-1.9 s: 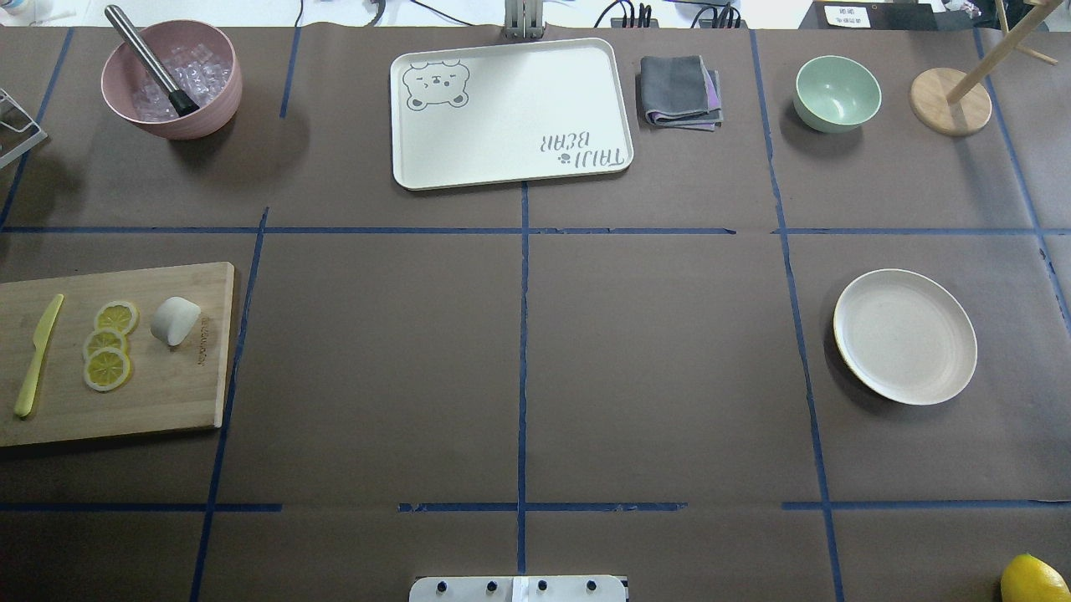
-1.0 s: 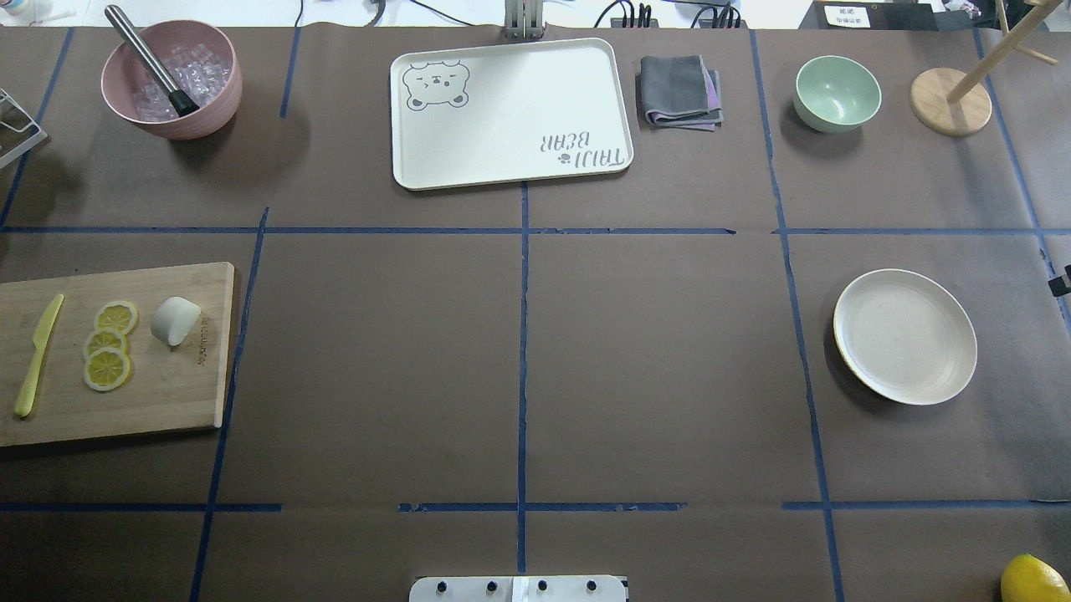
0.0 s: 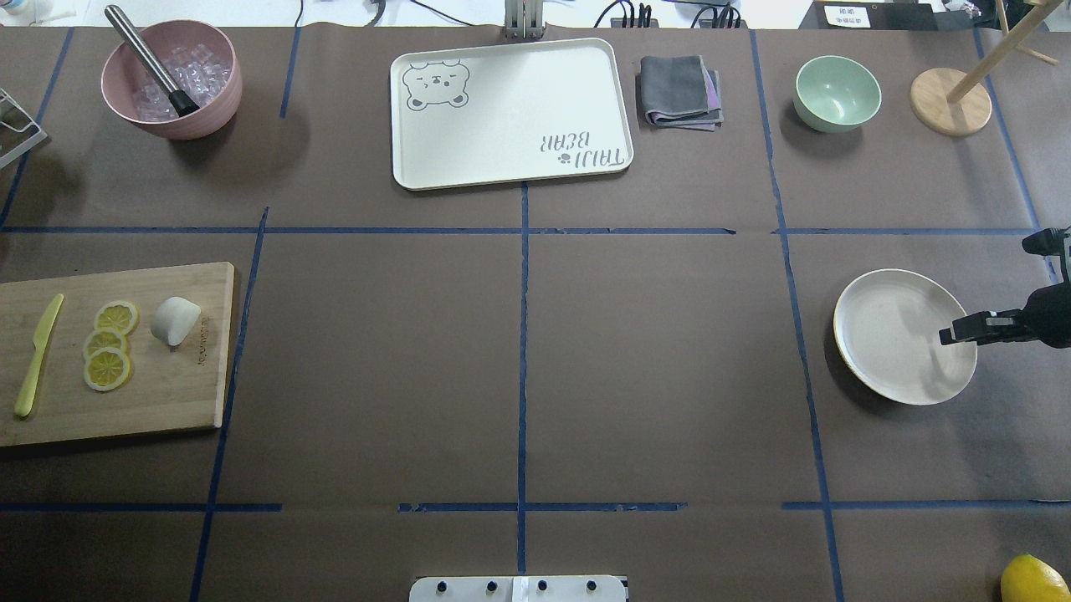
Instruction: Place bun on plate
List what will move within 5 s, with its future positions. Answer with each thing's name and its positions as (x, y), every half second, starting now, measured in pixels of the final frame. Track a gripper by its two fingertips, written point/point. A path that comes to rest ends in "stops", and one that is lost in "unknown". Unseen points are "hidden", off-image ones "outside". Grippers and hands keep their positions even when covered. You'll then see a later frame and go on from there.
round white plate: (905, 336) (887, 339) (831, 315) (685, 291) (555, 274) (536, 302) (520, 324) stops
robot's left gripper: outside outside outside outside outside outside outside outside outside outside outside/(3, 245)
robot's right gripper: (939, 336)/(980, 337) (950, 339)/(953, 339) (892, 300)/(894, 300) (747, 243)/(749, 243) (614, 280)/(616, 281) (586, 321)/(589, 321) (580, 314)/(611, 316) (666, 232)/(727, 231) (891, 223)/(953, 202) outside outside

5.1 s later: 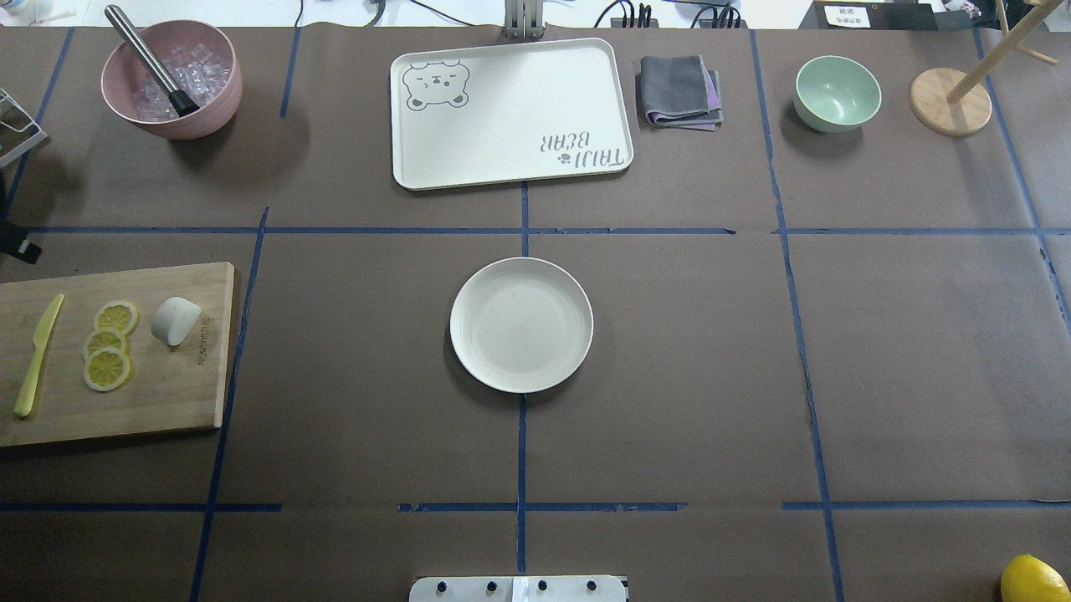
small white bun: (176, 319) (176, 319) (178, 319) (200, 316) (274, 309) (348, 303) hidden hidden hidden hidden (524, 319)
robot's left gripper: outside/(39, 258) (121, 309)/(179, 325) (149, 328)/(194, 342) (166, 330)/(194, 339) (195, 322)/(201, 324) (315, 297)/(320, 297) (469, 330)/(474, 329) (521, 333)/(530, 333) (500, 330)/(556, 324) (443, 312)/(506, 311) (253, 256)/(318, 269)

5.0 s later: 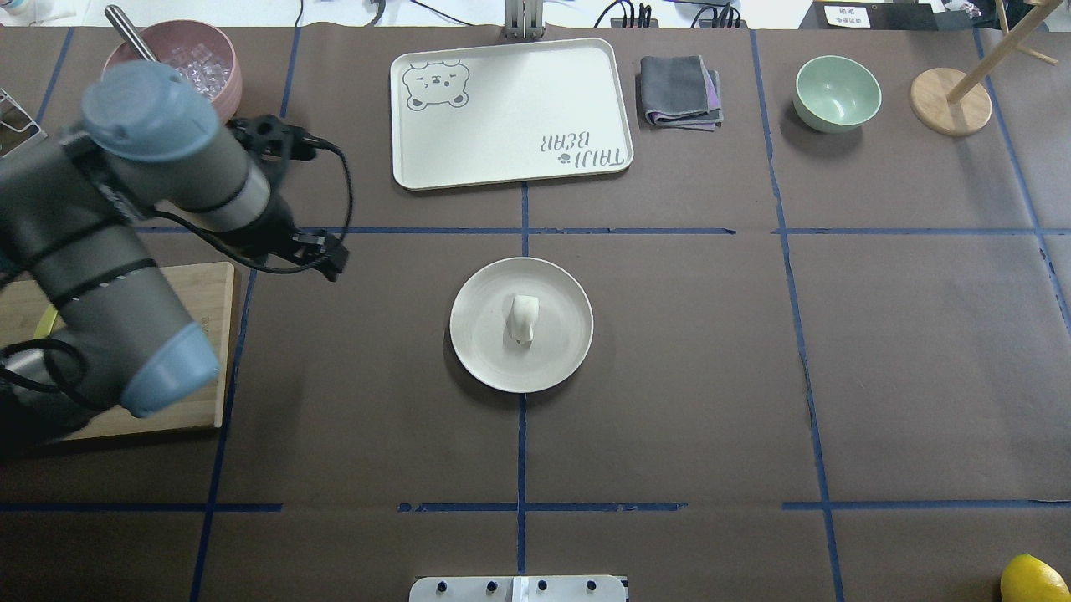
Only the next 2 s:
robot's left gripper: (263, 259)/(328, 272) (35, 195)/(99, 217) outside outside outside

